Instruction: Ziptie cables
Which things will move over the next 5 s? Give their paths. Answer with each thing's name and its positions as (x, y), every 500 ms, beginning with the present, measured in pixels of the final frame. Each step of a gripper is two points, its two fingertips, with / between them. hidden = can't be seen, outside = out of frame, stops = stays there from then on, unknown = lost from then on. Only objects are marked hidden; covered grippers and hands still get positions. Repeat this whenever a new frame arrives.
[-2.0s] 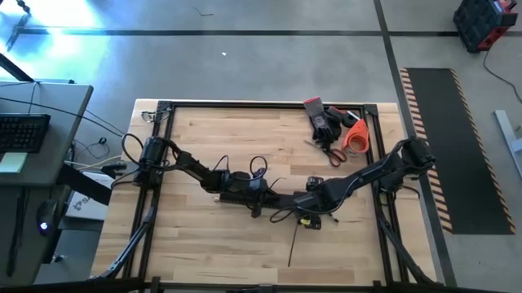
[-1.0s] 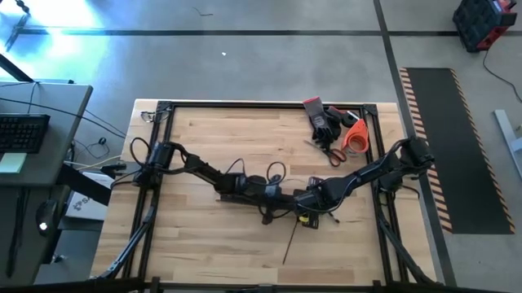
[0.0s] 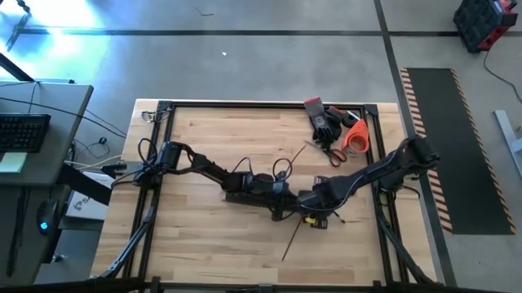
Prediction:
black slotted cable duct: (273, 202) (273, 202) (273, 202) (274, 202) (275, 200) (276, 200) (263, 183) (264, 180) (265, 172) (263, 161) (261, 162)
black zip tie: (288, 168) (285, 167) (282, 167) (279, 166) (276, 167) (274, 168) (263, 149) (264, 146) (263, 137) (254, 129) (254, 129)
black zip tie: (293, 234) (294, 234) (295, 233) (297, 231) (302, 228) (307, 226) (282, 212) (284, 209) (281, 202) (280, 189) (282, 188)
robot's left gripper: (296, 202)/(296, 202) (294, 201)/(294, 201) (294, 200)/(294, 200) (292, 195)/(292, 195) (255, 195)/(255, 195) (241, 202)/(241, 202) (226, 176)/(226, 176) (227, 171)/(227, 171) (224, 165)/(224, 165) (219, 156)/(219, 156) (218, 158)/(218, 158)
robot's right gripper: (314, 212)/(316, 200) (310, 210)/(310, 193) (302, 203)/(305, 197) (307, 196)/(307, 195) (308, 191)/(308, 191) (305, 189)/(305, 189) (295, 179)/(295, 179) (292, 170)/(292, 170) (296, 173)/(296, 173) (291, 158)/(291, 158) (290, 160)/(290, 159)

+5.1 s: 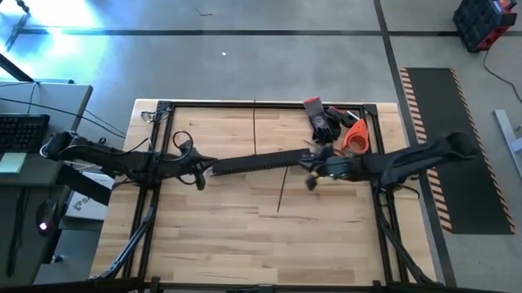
robot's left gripper: (218, 160)/(218, 160) (218, 158)/(218, 158) (214, 155)/(214, 155) (210, 163)/(210, 163) (209, 165)/(209, 165) (209, 165)/(209, 165) (206, 167)/(206, 167) (206, 164)/(206, 164) (207, 164)/(207, 164) (206, 166)/(206, 166) (204, 180)/(204, 180)
robot's right gripper: (296, 162)/(297, 161) (319, 168)/(319, 167) (320, 168)/(320, 167) (320, 169)/(320, 168) (321, 170)/(321, 169) (320, 172)/(320, 171) (332, 174)/(332, 173) (331, 178)/(331, 177) (328, 172)/(328, 171) stops

